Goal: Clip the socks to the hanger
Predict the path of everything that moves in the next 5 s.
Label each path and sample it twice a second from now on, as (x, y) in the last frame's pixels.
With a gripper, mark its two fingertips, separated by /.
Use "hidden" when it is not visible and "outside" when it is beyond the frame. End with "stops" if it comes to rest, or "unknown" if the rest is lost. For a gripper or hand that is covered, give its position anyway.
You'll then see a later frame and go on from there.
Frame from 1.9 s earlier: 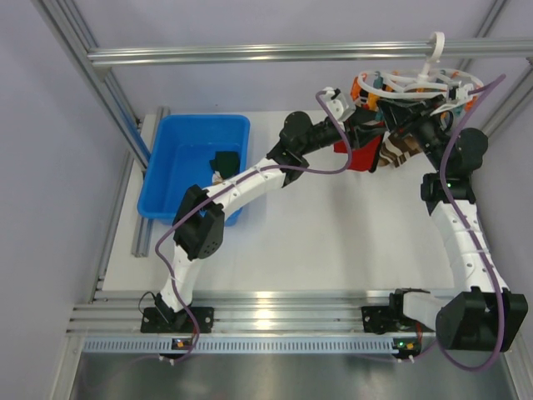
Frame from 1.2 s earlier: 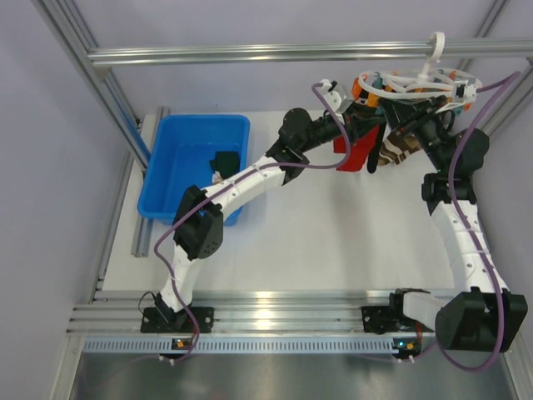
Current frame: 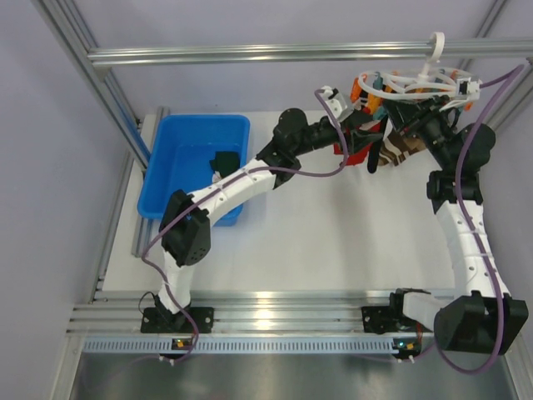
green sock with yellow cuff: (224, 167) (224, 167) (224, 167) (224, 167) (223, 164) (215, 147) (207, 131) (205, 168) (200, 191) stops
green sock with yellow cuff: (223, 170) (223, 170) (223, 170) (223, 170) (223, 169) (222, 162) (220, 155) (218, 158) stops
robot's left gripper: (375, 118)/(382, 133) (317, 106)/(325, 118) (237, 128)/(250, 136) (218, 148)/(231, 155) (218, 160)/(229, 163) (222, 155)/(222, 155) (204, 120)/(204, 120) (201, 156)/(201, 156) (191, 203)/(192, 203) (182, 176)/(196, 187) (180, 172)/(196, 170)

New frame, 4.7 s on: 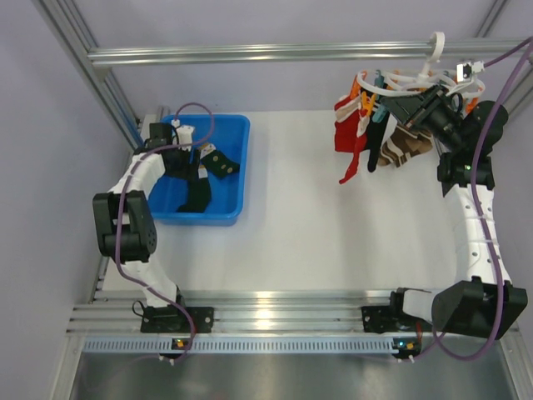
red sock with white cuff: (357, 146) (357, 146) (356, 146) (356, 145) (356, 143) (356, 140) (354, 139) (351, 138) stops
green sock with yellow cuff: (197, 192) (196, 191) (196, 191) (240, 186) (293, 179) (343, 169) (357, 152) (358, 143) (358, 140) (357, 137) (358, 136)
robot's left gripper: (180, 175)/(198, 178) (186, 178)/(200, 175) (193, 175)/(194, 175) (204, 144)/(204, 144) (301, 167)/(301, 167) (364, 162)/(364, 162) (367, 142)/(367, 142) (357, 119)/(357, 119) (361, 125)/(361, 125) (360, 118)/(360, 118) (362, 114)/(362, 114)

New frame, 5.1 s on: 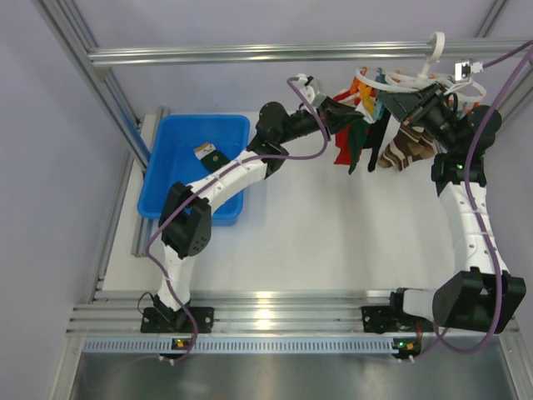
green sock with yellow cuff: (359, 134) (355, 129) (351, 125) (351, 126) (360, 135) (369, 130) (369, 128) (370, 125) (369, 126) (365, 128) (362, 126)
robot's left gripper: (363, 113)/(363, 113) (364, 114)/(364, 114) (363, 114)/(363, 114) (340, 92)/(343, 95) (327, 105)/(339, 118) (369, 110)/(381, 132) (383, 114)/(399, 129) (389, 104)/(406, 117) (390, 102)/(398, 107) (383, 109)/(392, 118) (371, 115)/(382, 130)
robot's right gripper: (379, 94)/(381, 94) (378, 94)/(381, 94) (377, 93)/(382, 93) (372, 115)/(380, 112) (372, 128)/(384, 115) (407, 91)/(431, 83) (412, 95)/(437, 92) (413, 96)/(439, 93) (413, 96)/(438, 93) (411, 99)/(434, 97) (411, 97)/(434, 96)

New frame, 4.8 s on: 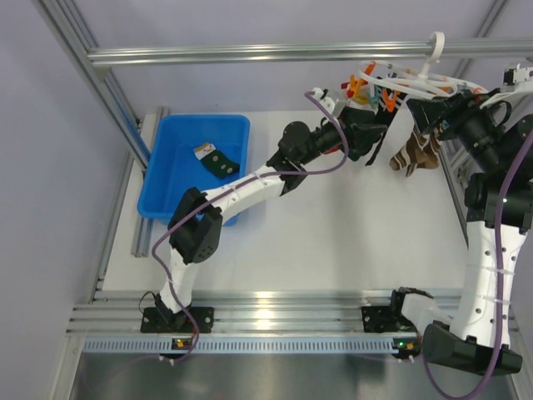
robot's left gripper: (374, 113)/(385, 126) (386, 118)/(397, 134) (393, 110)/(409, 124) (386, 101)/(404, 114) (382, 93)/(400, 106) (389, 105)/(396, 111) (385, 96)/(399, 109) (386, 86)/(400, 97) (387, 89)/(401, 101) (390, 93)/(398, 99) (389, 97)/(394, 102)

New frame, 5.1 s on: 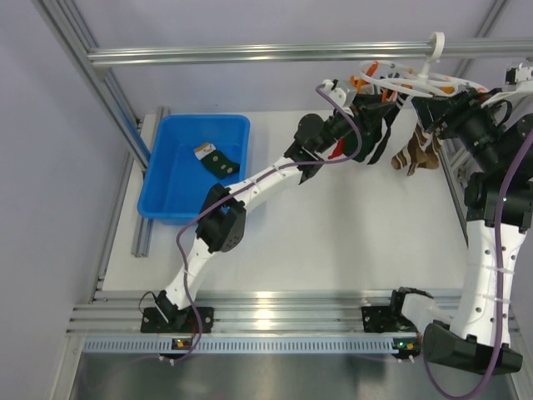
robot's left gripper: (388, 97)/(393, 102) (390, 99)/(396, 106) (391, 99)/(397, 106) (392, 100)/(398, 107) (392, 100)/(398, 107) (389, 102)/(395, 110) (359, 115)/(370, 131) (252, 115)/(267, 121) (196, 144)/(213, 143) (200, 157)/(215, 151) (204, 159)/(215, 153)
robot's right gripper: (416, 97)/(433, 96) (414, 107)/(427, 112) (397, 93)/(409, 101) (391, 97)/(403, 100) (390, 99)/(397, 100) (392, 100)/(393, 100) (392, 97)/(392, 97) (387, 96)/(388, 97) stops

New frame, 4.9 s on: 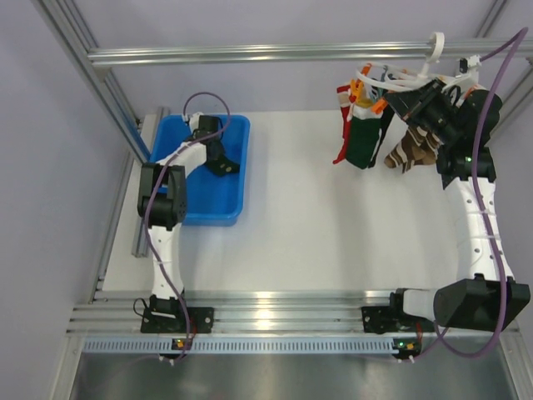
green sock with yellow cuff: (217, 161) (214, 153) (223, 144) (301, 151) (357, 158) (356, 148) (353, 145) (354, 143) (352, 143) (352, 142) (354, 137)
robot's left gripper: (204, 159)/(216, 153) (205, 165)/(205, 165) (220, 131)/(220, 131) (314, 157)/(314, 157) (359, 153)/(359, 153) (356, 139)/(356, 139) (354, 135)/(354, 135) (354, 132)/(354, 132) (354, 132)/(354, 132) (355, 126)/(355, 126) (357, 122)/(357, 122)

